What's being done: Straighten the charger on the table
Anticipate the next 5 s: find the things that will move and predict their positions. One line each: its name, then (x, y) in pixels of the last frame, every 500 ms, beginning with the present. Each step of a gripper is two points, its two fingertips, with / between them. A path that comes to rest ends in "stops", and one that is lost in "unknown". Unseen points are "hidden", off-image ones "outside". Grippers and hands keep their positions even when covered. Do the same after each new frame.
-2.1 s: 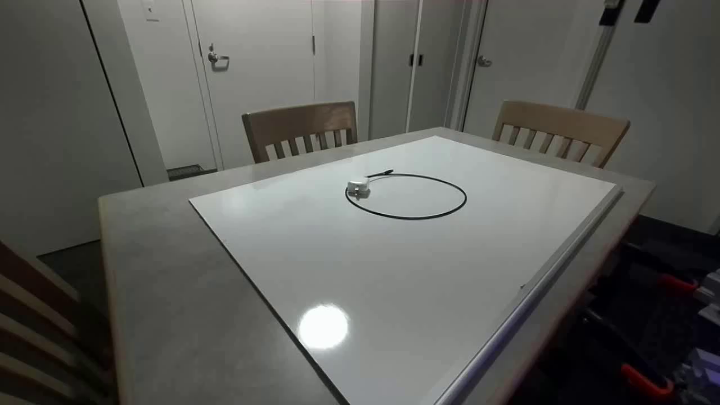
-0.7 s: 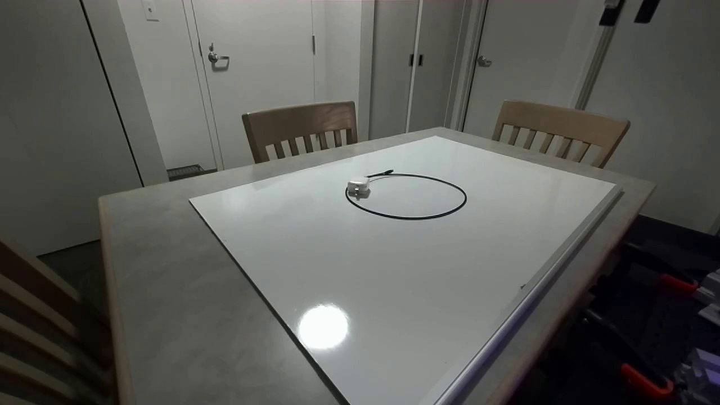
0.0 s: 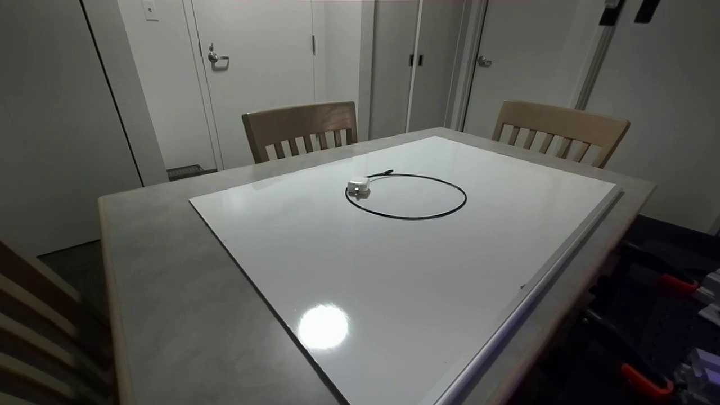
gripper: (639, 21)/(608, 24) (620, 16)/(593, 19) (573, 21)/(557, 19) (571, 22)/(555, 20) (550, 26)/(531, 25) (500, 52)/(479, 51) (483, 60)/(461, 59) (483, 62)/(458, 61) (470, 71)/(435, 72) (465, 76)/(430, 77) (445, 87)/(407, 89)

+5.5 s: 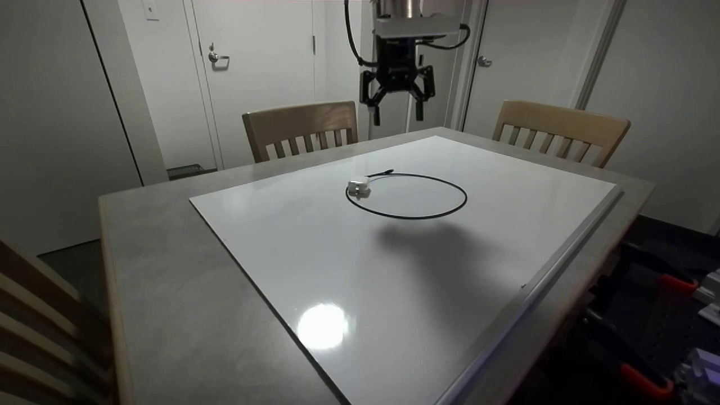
gripper: (418, 121)/(379, 125) (417, 122)/(379, 127) (407, 146)/(368, 151) (402, 160)/(363, 164) (404, 154)/(366, 158) (405, 150)/(367, 155) (402, 152)/(364, 156) (389, 157)/(353, 161) (368, 153)/(332, 153) (368, 154)/(331, 155) (369, 162)/(332, 163)

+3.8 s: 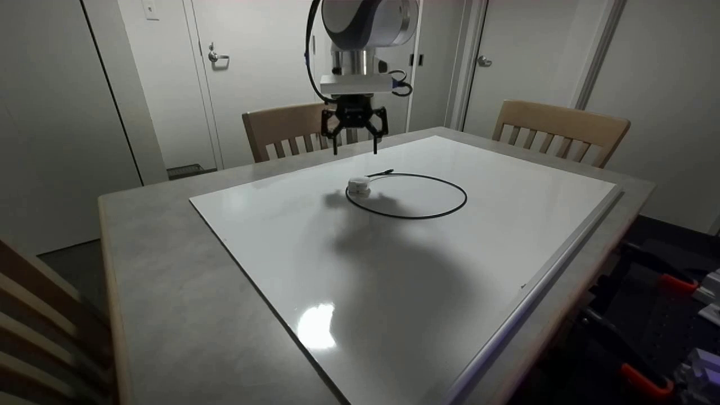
gripper: (374, 154)/(338, 155) (368, 153)/(332, 153) (367, 157)/(330, 158) (372, 169)/(335, 171) (379, 175)/(343, 177) (381, 176)/(345, 178) (380, 184)/(344, 184) (375, 188)/(351, 188) (374, 187)/(355, 188) stops

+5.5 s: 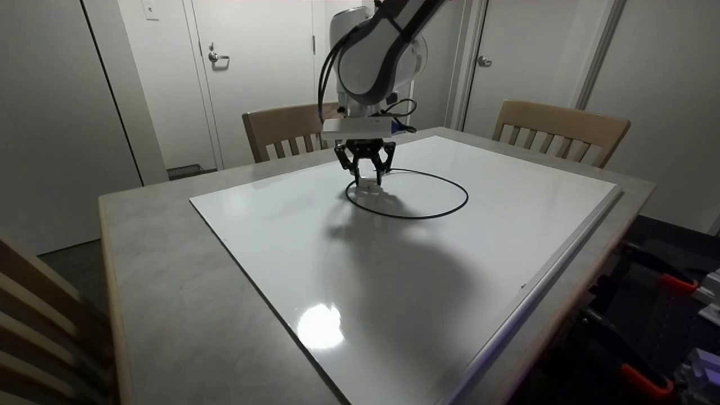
white charger with black cable: (405, 192) (411, 191) (417, 192) (424, 194) (428, 195) (430, 194) (431, 194) (434, 194) (438, 194) stops
gripper: (378, 183)/(359, 184) (397, 179)/(379, 179) (405, 179)/(390, 177) (416, 180)/(405, 175) (420, 180)/(409, 175) (419, 180)/(408, 175) (434, 175)/(425, 170) (450, 173)/(444, 167) (461, 172)/(460, 165) (463, 172)/(462, 165) (468, 171)/(469, 164)

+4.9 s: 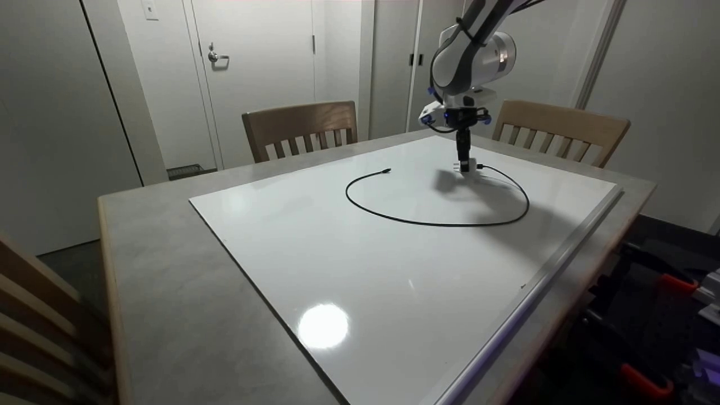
gripper: (466, 172)/(466, 165) (490, 168)/(493, 161) (498, 166)/(505, 160) (496, 166)/(506, 160) (497, 166)/(508, 161) (497, 164)/(516, 155) (499, 154)/(518, 143) (476, 147)/(491, 139) (462, 150)/(473, 142) (462, 150)/(473, 142) (457, 148)/(465, 139)

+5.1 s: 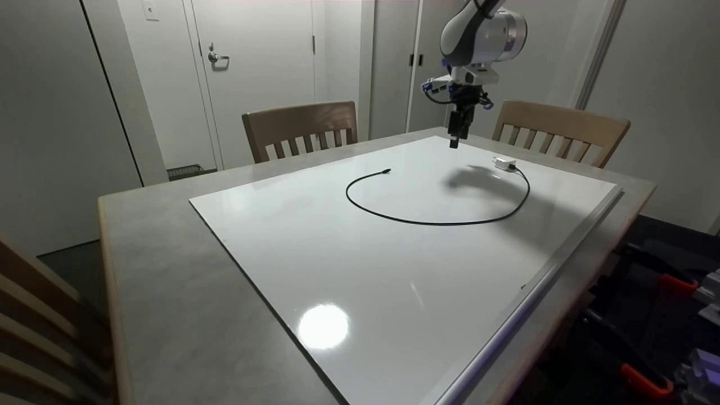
gripper: (455, 148)/(463, 139) (437, 149)/(440, 140) (420, 144)/(416, 135) (418, 144)/(413, 135) (402, 147)/(394, 137) (398, 149)/(385, 139) (396, 146)/(381, 136) (391, 141)/(375, 129) (390, 151)/(371, 139) (394, 158)/(372, 148) (397, 164)/(374, 155)

